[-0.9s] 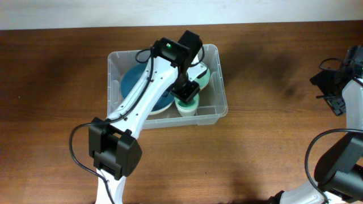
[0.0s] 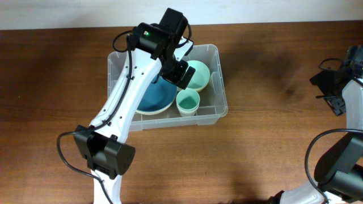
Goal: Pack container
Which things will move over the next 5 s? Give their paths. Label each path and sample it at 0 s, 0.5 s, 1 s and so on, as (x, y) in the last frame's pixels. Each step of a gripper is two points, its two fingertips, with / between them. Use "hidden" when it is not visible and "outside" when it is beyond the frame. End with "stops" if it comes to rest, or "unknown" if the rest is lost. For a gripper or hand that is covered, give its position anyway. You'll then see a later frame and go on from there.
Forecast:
robot's left gripper: (160, 69)/(186, 83) (156, 55)/(182, 68) (122, 63)/(149, 74) (113, 109)/(142, 121) (104, 121)/(135, 128) (101, 127)/(132, 133) stops
robot's right gripper: (318, 85)/(335, 107) (318, 85)/(335, 107) (318, 85)/(335, 107) (318, 85)/(335, 107) (318, 85)/(335, 107) (318, 85)/(335, 107) (318, 85)/(335, 107) (318, 85)/(335, 107) (319, 85)/(336, 107) (309, 56)/(333, 79) (280, 101)/(307, 112)

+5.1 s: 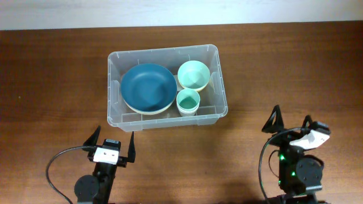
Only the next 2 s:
robot's right gripper: (276, 107)/(304, 116) (271, 116)/(301, 120) (258, 123)/(287, 124) (253, 125)/(283, 123) (253, 125)/(283, 123)

